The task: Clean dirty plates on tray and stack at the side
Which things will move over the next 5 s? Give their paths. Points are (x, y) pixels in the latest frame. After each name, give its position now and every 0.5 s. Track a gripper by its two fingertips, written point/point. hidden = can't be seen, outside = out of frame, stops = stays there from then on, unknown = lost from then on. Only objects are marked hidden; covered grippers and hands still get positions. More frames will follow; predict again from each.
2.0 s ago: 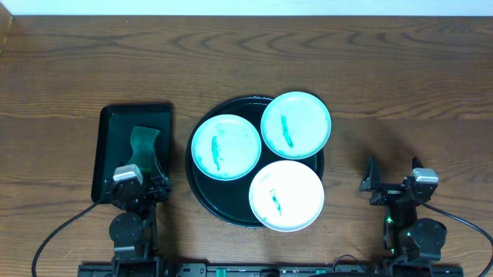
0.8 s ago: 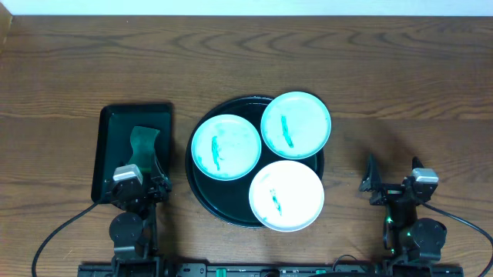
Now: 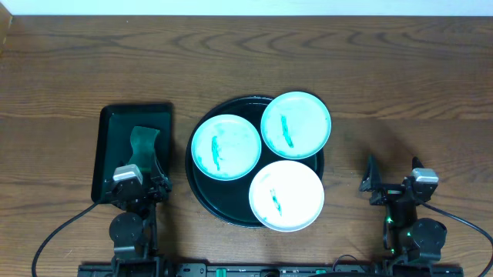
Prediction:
robot's left gripper: (123, 163)/(153, 156) (123, 163)/(153, 156) (122, 163)/(152, 156) (118, 138)/(150, 132) (115, 128)/(148, 123) (134, 119)/(165, 115) (127, 126)/(157, 119) (97, 139)/(127, 126) (96, 139)/(126, 127) (102, 143)/(132, 131) (116, 151)/(140, 144)
robot's right gripper: (371, 155)/(413, 158) (371, 155)/(413, 158) (370, 154)/(412, 155) (377, 132)/(422, 132) (367, 109)/(408, 109) (356, 93)/(393, 94) (286, 113)/(308, 114) (254, 145)/(266, 145) (256, 148)/(265, 149) (258, 146)/(258, 146) (255, 144)/(255, 144)

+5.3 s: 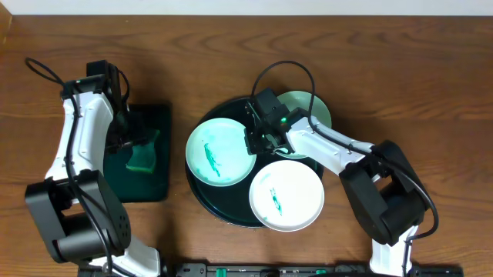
green sponge: (143, 149) (143, 149) (144, 151) (141, 146) (173, 146) (202, 156) (216, 164) (217, 164) (208, 160) (217, 161) (207, 159)
mint green plate: (297, 125) (297, 125) (297, 125) (297, 125) (297, 125) (296, 124) (294, 122) (293, 121) (292, 121) (290, 120) (288, 119)
robot's left gripper: (118, 149)/(141, 144) (136, 146)/(152, 143) (143, 150)/(147, 149) (140, 145)/(142, 144) (167, 135)/(169, 135) (200, 153)/(202, 152) (221, 162)/(222, 162) (197, 157)/(199, 157) (208, 156)/(209, 155) (216, 158)/(217, 158) (200, 152)/(202, 152)

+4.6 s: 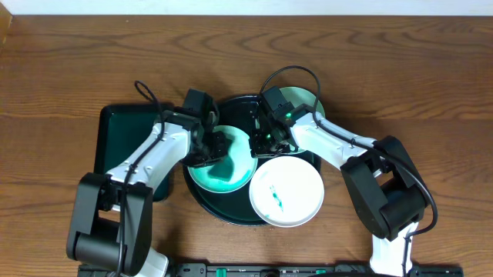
green sponge: (220, 162) (204, 158) (208, 157) (206, 166) (199, 152) (176, 141) (148, 141) stops
mint green plate: (222, 159) (221, 159) (221, 161) (222, 164) (221, 162) (220, 162) (228, 151) (229, 122) (236, 107) (235, 122) (312, 100)
white plate: (287, 192) (288, 189) (290, 187) (293, 183) (291, 185) stops
mint green plate: (290, 120) (288, 119) (285, 116) (281, 113) (284, 115) stops
robot's left gripper: (222, 158)/(223, 157) (200, 157)/(202, 157) (225, 148)/(226, 148) (207, 166)/(209, 166) (214, 147)/(215, 146) (172, 131)/(174, 131) (140, 134)/(141, 133) stops
robot's right gripper: (253, 153)/(253, 153) (252, 153)/(252, 153) (252, 153)/(252, 153) (252, 153)/(252, 153) (252, 153)/(252, 153) (252, 153)/(252, 153) (258, 138)/(258, 138) (259, 114)/(259, 114) (254, 95)/(254, 95) (257, 117)/(257, 117) (319, 81)/(319, 81)

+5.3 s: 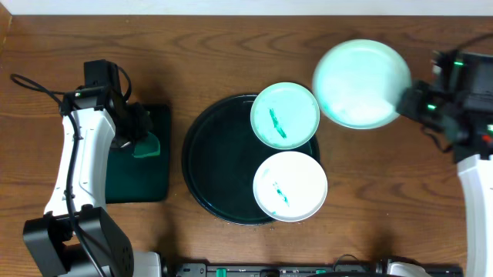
green sponge: (146, 141) (145, 141) (145, 144) (147, 142) (149, 138) (162, 138) (183, 139) (228, 168) (247, 176) (220, 165) (233, 165)
mint green plate: (362, 84) (373, 132) (364, 143) stops
white plate: (290, 186) (290, 186) (290, 186) (284, 183) (276, 180) (261, 175) (241, 168) stops
robot's left gripper: (140, 134)/(141, 133) (139, 134)/(141, 133) (138, 135)/(139, 134) (143, 131)/(145, 130) (144, 131)/(145, 130) (144, 131)/(146, 130) (177, 131)/(179, 131) (225, 163)/(227, 163) (250, 171)/(252, 171) (217, 161)/(218, 161) (242, 168)/(243, 168)
robot's right gripper: (408, 96)/(408, 96) (408, 149)/(408, 149) (381, 151)/(392, 157) (327, 169)/(341, 171) (318, 182)/(318, 182) (278, 162)/(278, 162) (274, 166)/(274, 166) stops

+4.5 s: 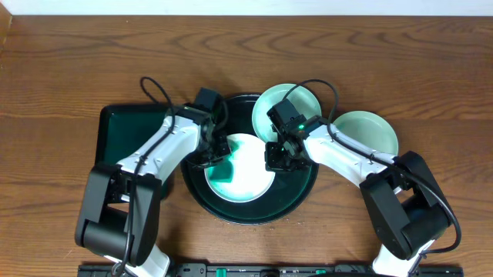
green sponge: (220, 165) (233, 165) (222, 166) (233, 169) (229, 165) (182, 156) (138, 150) (133, 151) stops
white plate: (240, 168) (240, 168) (239, 168) (239, 169) (238, 169) (237, 167) (235, 162) (233, 129) (236, 100) (250, 107) (280, 114)
robot's left gripper: (217, 161)/(218, 161) (242, 168)/(243, 168) (212, 160)/(213, 160) (236, 175)/(238, 175) (228, 156)/(229, 156) (184, 144)/(186, 143) (127, 142)/(128, 141) stops
robot's right gripper: (273, 167)/(273, 167) (273, 167)/(273, 167) (273, 167)/(273, 167) (272, 166)/(272, 166) (272, 167)/(272, 167) (272, 167)/(272, 167) (265, 150)/(265, 150) (262, 120)/(262, 120) (263, 101)/(263, 101) (270, 119)/(270, 119) (328, 101)/(328, 101)

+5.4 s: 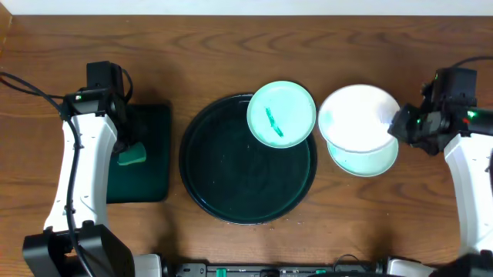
green sponge: (133, 149) (133, 148) (132, 147) (132, 147) (132, 146) (149, 142) (176, 135) (208, 147) (237, 158) (236, 153) (221, 153)
white plate: (360, 119) (363, 144) stops
mint green plate: (281, 114) (281, 114) (281, 114) (278, 112) (275, 109) (264, 122) (249, 144) (243, 152) stops
robot's left gripper: (124, 140)/(125, 140) (124, 139)/(125, 138) (124, 138)/(125, 137) (123, 137)/(125, 136) (123, 137)/(125, 136) (124, 137)/(125, 136) (154, 129)/(156, 128) (220, 144)/(222, 144) (251, 152)/(253, 152) (223, 148)/(224, 147) (235, 157)/(236, 157)
robot's right gripper: (398, 131)/(398, 131) (397, 146)/(403, 150) (353, 85)/(370, 89) (301, 98)/(314, 98) (308, 100)/(308, 100) (286, 113)/(286, 113) (275, 146)/(275, 146) stops

